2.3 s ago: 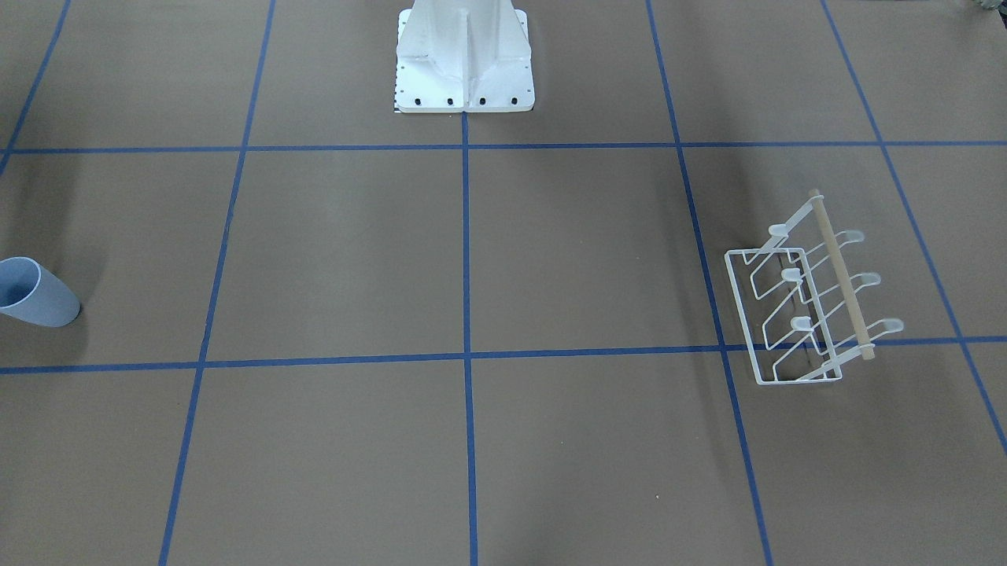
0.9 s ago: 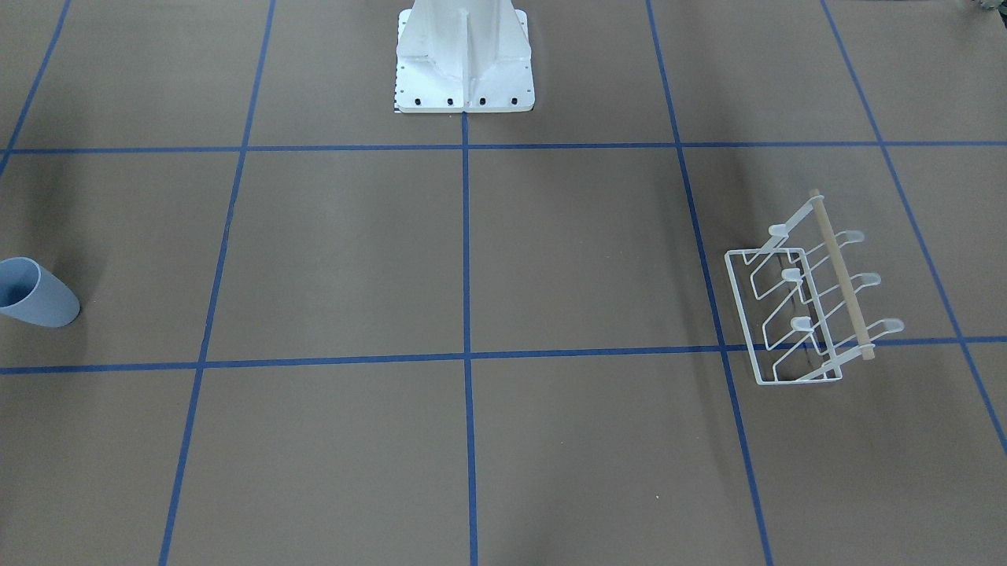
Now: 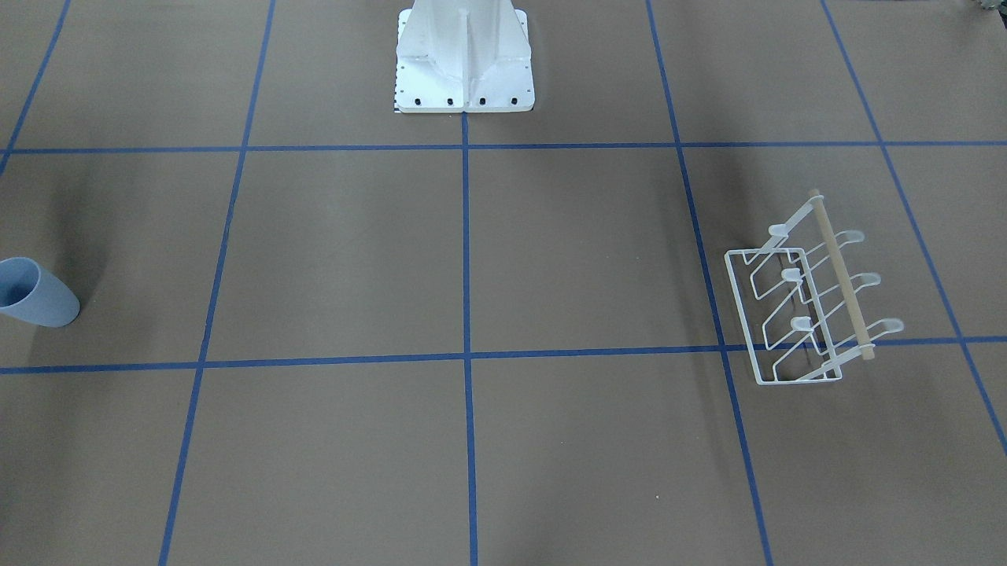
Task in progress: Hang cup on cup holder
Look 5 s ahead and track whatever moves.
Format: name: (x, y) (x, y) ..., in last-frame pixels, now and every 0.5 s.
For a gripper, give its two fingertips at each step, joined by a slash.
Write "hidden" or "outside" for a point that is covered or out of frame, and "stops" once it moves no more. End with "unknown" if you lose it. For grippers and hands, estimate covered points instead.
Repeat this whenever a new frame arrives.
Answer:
light blue cup: (38, 292) (38, 292) (38, 292) (38, 292) (42, 290) (60, 281) (97, 269) (216, 238) (310, 178) (353, 105) (396, 33)
robot's left gripper: outside outside outside outside outside outside outside outside/(983, 274) (937, 255)/(914, 236) (779, 187)/(780, 147) (603, 83)/(613, 32)
robot's right gripper: (0, 247)/outside (13, 259)/outside (14, 275)/outside (21, 285)/outside (17, 291)/outside (11, 292)/(7, 293) (56, 275)/(53, 276) (186, 246)/(184, 247) (296, 186)/(295, 188) (344, 106)/(343, 108) (378, 38)/(377, 41)

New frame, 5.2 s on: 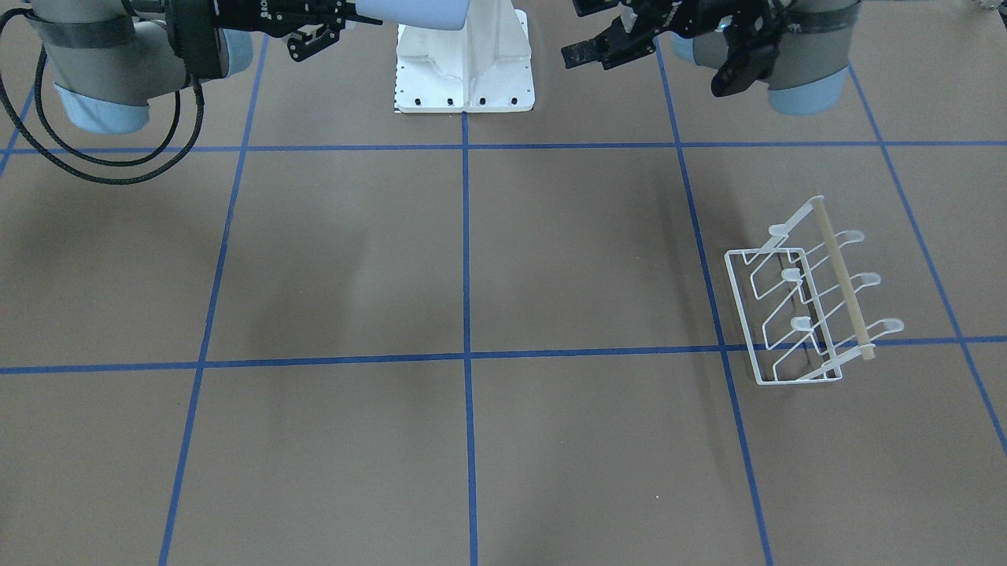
light blue cup: (414, 3) hidden hidden hidden hidden hidden hidden hidden hidden hidden (581, 129)
robot's left gripper: (559, 58)/(569, 7) (501, 24)/outside (483, 4)/outside outside outside outside outside outside outside (548, 64)/(536, 36) (611, 119)/(587, 95)
robot's right gripper: (386, 15)/(386, 18) outside outside outside outside outside outside outside/(390, 11) outside/(301, 72) (115, 119)/(98, 182) outside

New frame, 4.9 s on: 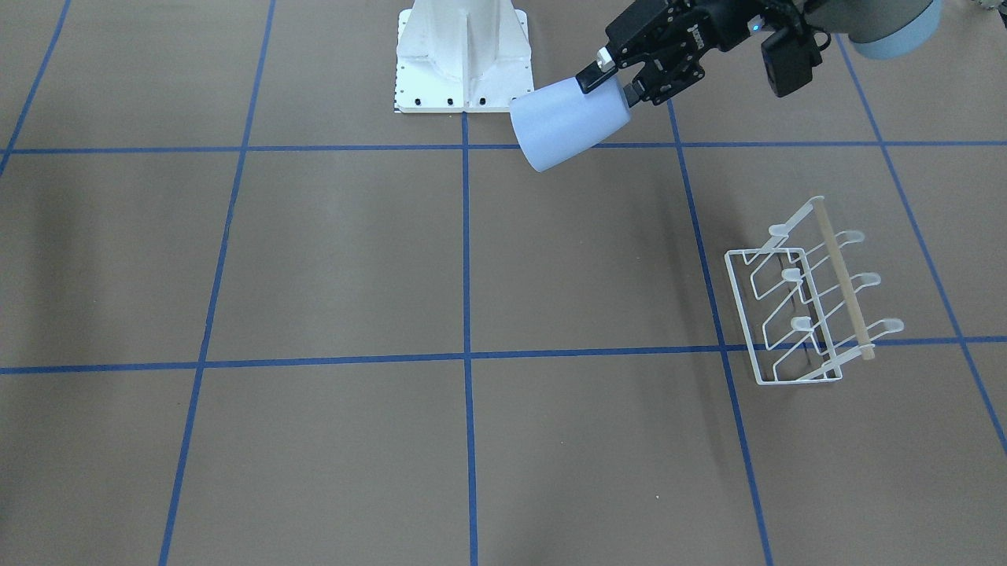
light blue cup: (568, 123) (648, 160) (727, 197) (774, 222) (807, 241) (813, 270) (817, 295) (818, 307) (818, 317) (817, 326) (811, 334)
robot's left gripper: (601, 113)/(579, 88) (674, 148)/(640, 128) (766, 184)/(722, 173) (826, 200)/(774, 194) (849, 221)/(793, 218) (855, 258)/(799, 257) (856, 278)/(800, 277) (857, 291)/(802, 291) (855, 301)/(801, 300) (854, 313)/(801, 312) (860, 321)/(801, 321)

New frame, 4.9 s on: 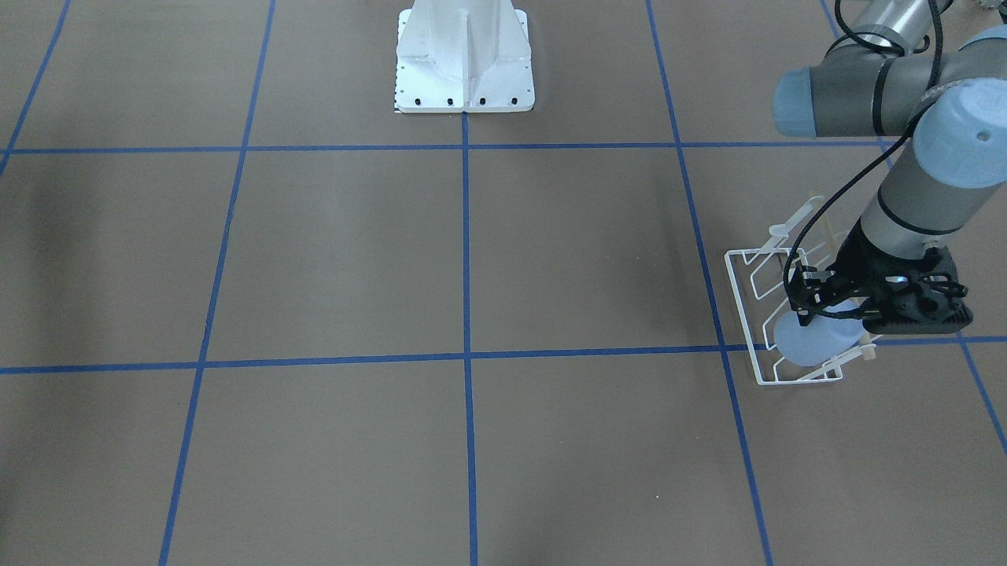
light blue cup: (817, 333) (781, 336) stops
robot's left gripper: (857, 320)/(803, 320) (869, 321)/(797, 319) (892, 294)/(816, 291) (979, 255)/(901, 249) outside outside outside stops

